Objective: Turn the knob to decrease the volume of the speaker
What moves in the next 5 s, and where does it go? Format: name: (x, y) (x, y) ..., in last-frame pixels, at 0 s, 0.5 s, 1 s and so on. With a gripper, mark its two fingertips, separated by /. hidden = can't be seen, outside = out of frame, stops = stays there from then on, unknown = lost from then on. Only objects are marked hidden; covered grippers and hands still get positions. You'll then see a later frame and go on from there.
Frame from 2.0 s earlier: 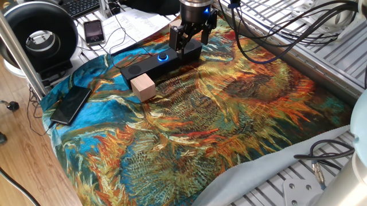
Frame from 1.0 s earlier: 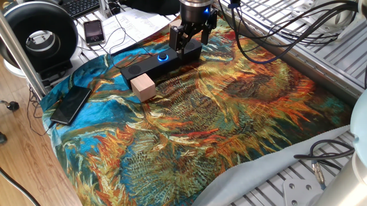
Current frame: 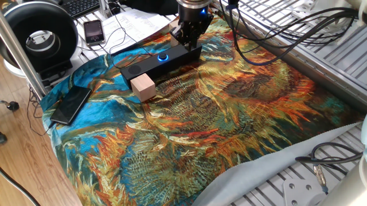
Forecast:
gripper: (190, 49)/(191, 49) (188, 53)/(188, 52) (186, 52)/(186, 52) (179, 51)/(180, 50) (173, 50)/(174, 50) (168, 42)/(168, 42) (164, 44)/(167, 43) (155, 48)/(163, 44) (155, 50)/(162, 44) (161, 46)/(167, 40) (163, 50)/(169, 43)

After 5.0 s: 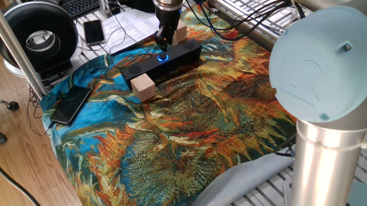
gripper: (163, 51)/(168, 44) (161, 53)/(168, 45) (161, 53)/(168, 46) (161, 55)/(169, 48) (161, 57)/(168, 50) (160, 58)/(166, 50) (158, 57)/(163, 50) (158, 58)/(162, 50) (160, 59)/(164, 50) (162, 60)/(166, 52) (162, 62)/(166, 54)

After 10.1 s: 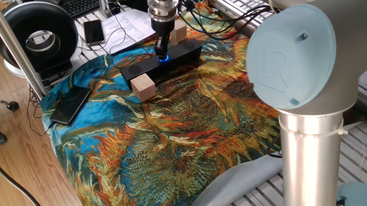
black speaker with blue-lit knob: (162, 62) (162, 62) (162, 62) (161, 61) (161, 60) (161, 59) (160, 59) (158, 58) (154, 59) stops
gripper: (161, 60)/(164, 53) (161, 60)/(163, 54) (161, 60)/(163, 56) (162, 59)/(163, 55) (162, 57)/(162, 53) (161, 56)/(161, 52) (162, 56)/(160, 53) (160, 55)/(158, 52) (156, 55)/(154, 53) (160, 57)/(148, 50) (160, 53)/(149, 47)

